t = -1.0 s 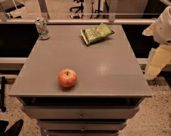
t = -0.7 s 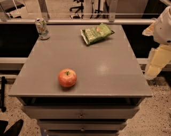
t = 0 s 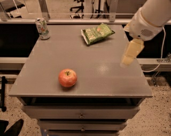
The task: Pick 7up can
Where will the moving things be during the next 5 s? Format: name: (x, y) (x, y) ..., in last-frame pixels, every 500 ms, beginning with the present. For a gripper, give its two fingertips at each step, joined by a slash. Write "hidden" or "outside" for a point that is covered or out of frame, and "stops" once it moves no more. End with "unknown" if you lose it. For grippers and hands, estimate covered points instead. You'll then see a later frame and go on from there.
7up soda can: (42, 29) (42, 29) (42, 29) (42, 29) (42, 29) (42, 29) (42, 29) (42, 29) (42, 29) (43, 28) (48, 25)
robot gripper: (123, 66)/(124, 29) (106, 54)/(109, 22) (100, 51)/(106, 19) (85, 44)/(93, 17) (68, 36)/(80, 15) (56, 36)/(68, 17) (44, 35)/(55, 19) (35, 35)/(46, 21) (32, 35)/(43, 21) (36, 31)/(41, 23) (41, 28)/(45, 20)

